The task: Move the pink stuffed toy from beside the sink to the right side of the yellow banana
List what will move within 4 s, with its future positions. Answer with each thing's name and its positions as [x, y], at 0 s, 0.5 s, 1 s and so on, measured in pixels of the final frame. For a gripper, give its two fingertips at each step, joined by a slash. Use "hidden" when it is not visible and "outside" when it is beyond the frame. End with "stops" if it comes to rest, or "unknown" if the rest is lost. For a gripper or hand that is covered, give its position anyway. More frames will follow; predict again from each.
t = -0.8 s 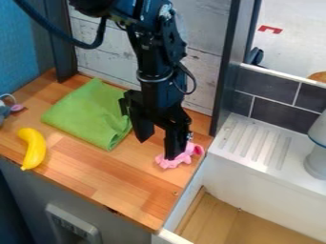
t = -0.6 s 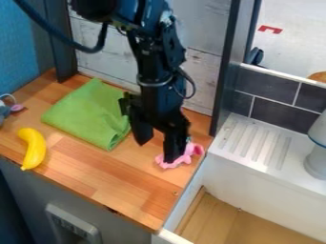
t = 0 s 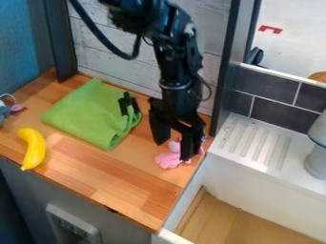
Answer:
pink stuffed toy: [178, 154] [176, 154] [169, 154] [149, 155] [94, 167] [64, 171] [58, 168] stops
black robot gripper: [161, 143]/[188, 158] [164, 149]/[188, 163] [159, 155]/[173, 164] [140, 156]/[156, 166] [84, 170]/[102, 177] [55, 174]/[73, 180] [48, 172]/[65, 176] [48, 157]/[72, 161] [53, 131]/[88, 137]

